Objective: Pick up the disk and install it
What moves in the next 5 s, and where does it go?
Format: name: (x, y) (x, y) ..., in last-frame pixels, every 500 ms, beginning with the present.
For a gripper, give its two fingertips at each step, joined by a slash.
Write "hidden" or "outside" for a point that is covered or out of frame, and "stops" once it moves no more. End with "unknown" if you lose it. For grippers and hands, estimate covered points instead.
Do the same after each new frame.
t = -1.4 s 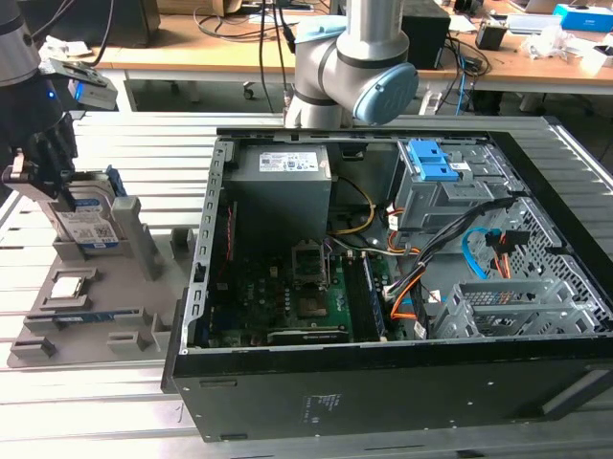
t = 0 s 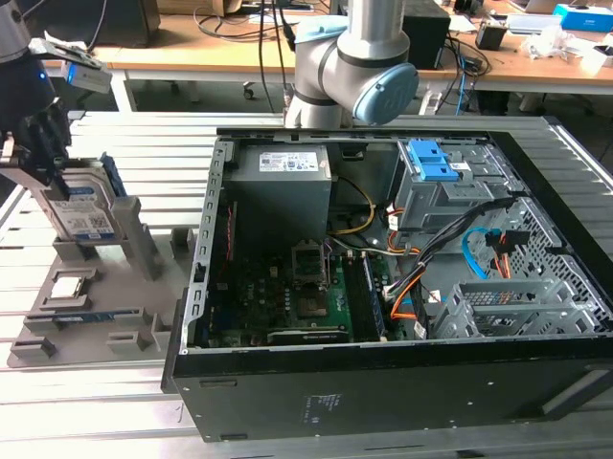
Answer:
hard disk in blue caddy: (83, 202) (82, 198) (80, 195) (79, 191) (77, 187) (75, 183) (72, 178) (71, 174) (69, 169) (67, 163) (65, 159)
black two-finger gripper: (58, 198)/(63, 188) (56, 194)/(61, 184) (54, 189)/(59, 180) (52, 185)/(56, 176) (49, 181)/(54, 172) (46, 175)/(51, 167) (43, 170)/(48, 162) (41, 167)/(47, 158) (38, 161)/(44, 153) (34, 155)/(40, 146) (32, 150)/(37, 142)

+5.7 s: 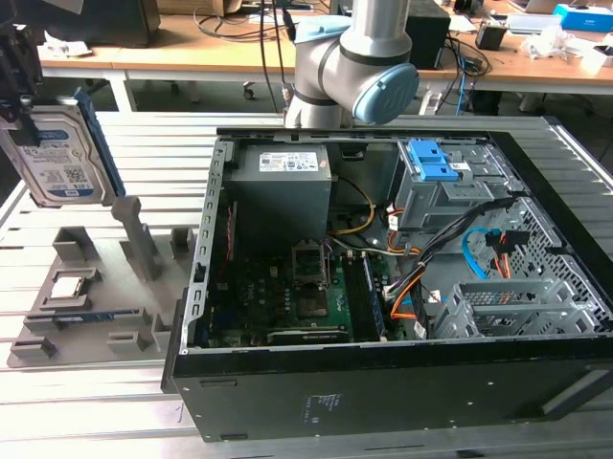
hard disk in blue caddy: (62, 153) (61, 149) (59, 143) (56, 137) (53, 131) (49, 121) (45, 113) (41, 105) (38, 97) (35, 90) (32, 83)
black two-finger gripper: (28, 144)/(34, 136) (26, 140)/(31, 132) (23, 133)/(28, 125) (19, 127)/(25, 119) (15, 120)/(22, 113) (10, 110)/(17, 103) (6, 100)/(12, 94) (2, 92)/(9, 85) (0, 83)/(5, 77) outside outside

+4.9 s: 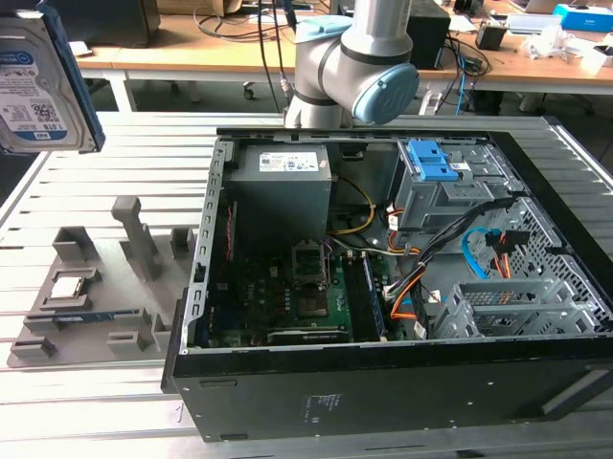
hard disk in blue caddy: (33, 84) (29, 76) (25, 67) (21, 58) (17, 49) (12, 36) (7, 22) (2, 9) (15, 8) (28, 7) (41, 6)

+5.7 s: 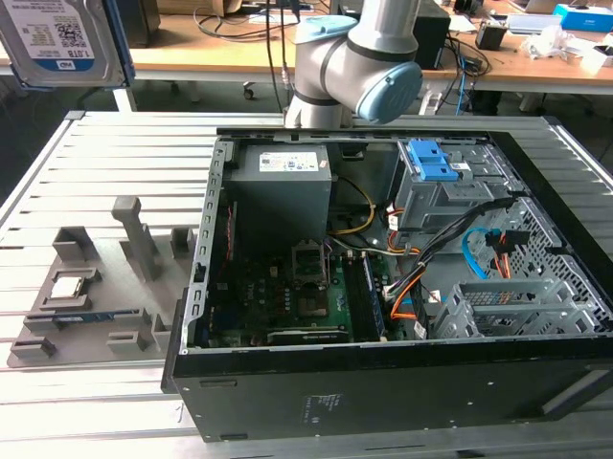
hard disk in blue caddy: (59, 5) (79, 5) (93, 6) (97, 8) (101, 11) (105, 20) (110, 30) (114, 39) (116, 45) (119, 51) (121, 56)
black two-finger gripper: outside outside outside outside outside outside outside (72, 16)/(78, 12) (75, 22)/(82, 18) (79, 29)/(85, 24) (82, 35)/(89, 31)

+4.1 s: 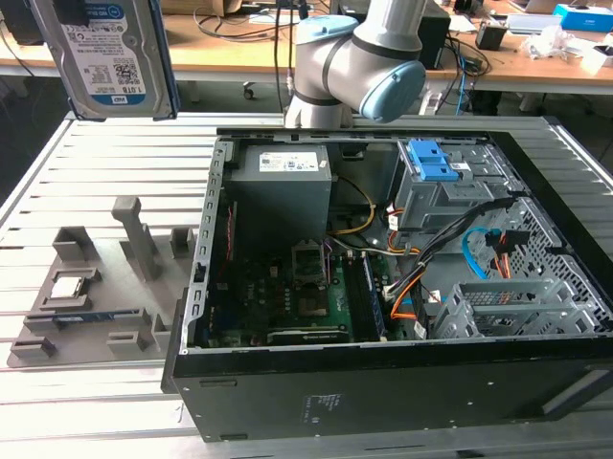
hard disk in blue caddy: (117, 46) (119, 52) (122, 57) (124, 62) (126, 66) (133, 70) (155, 71) (172, 71) (192, 71) (215, 71) (236, 71)
black two-finger gripper: (76, 23)/(82, 19) (79, 30)/(86, 26) (82, 36)/(89, 32) (85, 42)/(91, 36) (88, 47)/(94, 41) (95, 51)/(101, 45) (120, 52)/(125, 46) (139, 52)/(143, 47) (162, 53)/(166, 47) (189, 53)/(192, 47) (213, 53)/(216, 47)

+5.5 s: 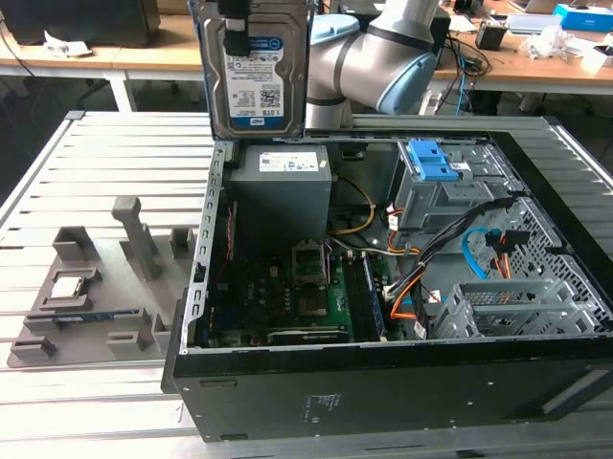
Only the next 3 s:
hard disk in blue caddy: (257, 71) (284, 71) (306, 72) (324, 72) (347, 72) (366, 73) (384, 73)
black two-finger gripper: (238, 54)/(239, 48) (268, 54)/(269, 48) (291, 54)/(291, 49) (311, 54)/(310, 49) (336, 55)/(335, 50) (356, 56)/(354, 50) (376, 56)/(374, 50)

